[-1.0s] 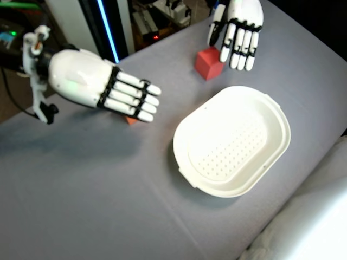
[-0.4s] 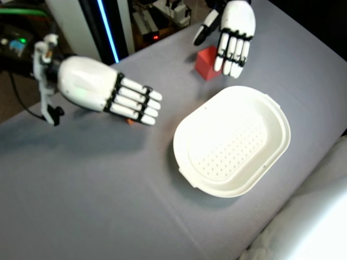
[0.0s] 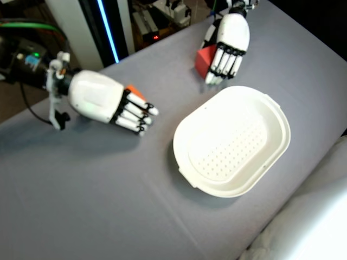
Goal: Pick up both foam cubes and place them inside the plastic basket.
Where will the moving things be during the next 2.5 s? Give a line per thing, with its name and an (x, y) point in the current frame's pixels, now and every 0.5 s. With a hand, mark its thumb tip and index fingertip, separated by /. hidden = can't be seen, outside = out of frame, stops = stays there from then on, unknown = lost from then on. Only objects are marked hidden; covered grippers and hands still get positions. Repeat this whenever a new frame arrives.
red foam cube: (209, 63) (216, 56) (247, 76) (251, 103) (239, 116) (239, 116)
orange foam cube: (131, 103) (135, 99) hidden (204, 140) (212, 131) (212, 131)
left robot hand: (117, 94)/(157, 113) (123, 89)/(155, 108) (170, 102)/(207, 112) (192, 124)/(225, 155) (195, 94)/(234, 133) (168, 64)/(211, 93)
right robot hand: (202, 49)/(208, 82) (210, 43)/(214, 73) (237, 63)/(253, 95) (238, 91)/(263, 120) (228, 83)/(272, 110) (240, 54)/(289, 64)

